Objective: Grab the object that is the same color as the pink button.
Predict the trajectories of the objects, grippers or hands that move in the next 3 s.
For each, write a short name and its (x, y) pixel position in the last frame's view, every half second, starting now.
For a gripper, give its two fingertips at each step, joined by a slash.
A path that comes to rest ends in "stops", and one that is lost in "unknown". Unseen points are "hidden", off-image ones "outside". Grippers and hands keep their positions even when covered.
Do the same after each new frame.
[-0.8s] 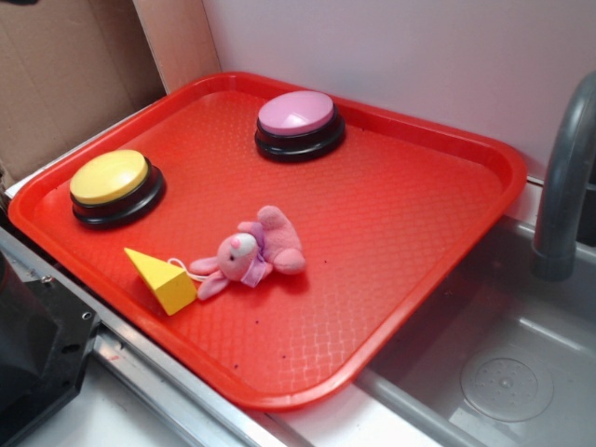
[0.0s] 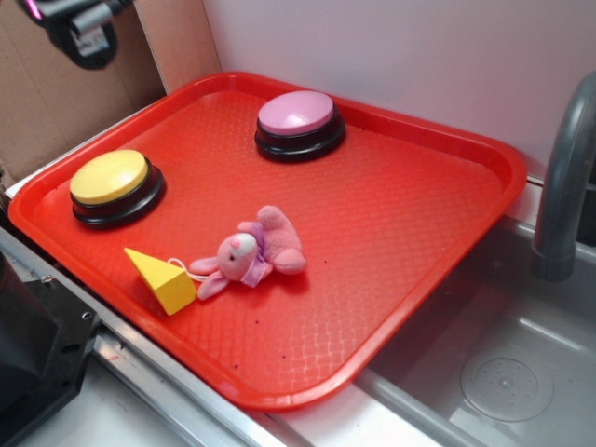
pink plush bunny: (255, 253) (255, 253) (255, 253) (256, 254) (231, 176) (200, 78) (181, 20)
robot's right gripper: (65, 28)/(100, 57) (206, 118)/(227, 166) (267, 204)/(283, 258) (270, 239)/(285, 294) (263, 227)/(275, 259) (225, 101)/(256, 115) (158, 20)/(197, 25)

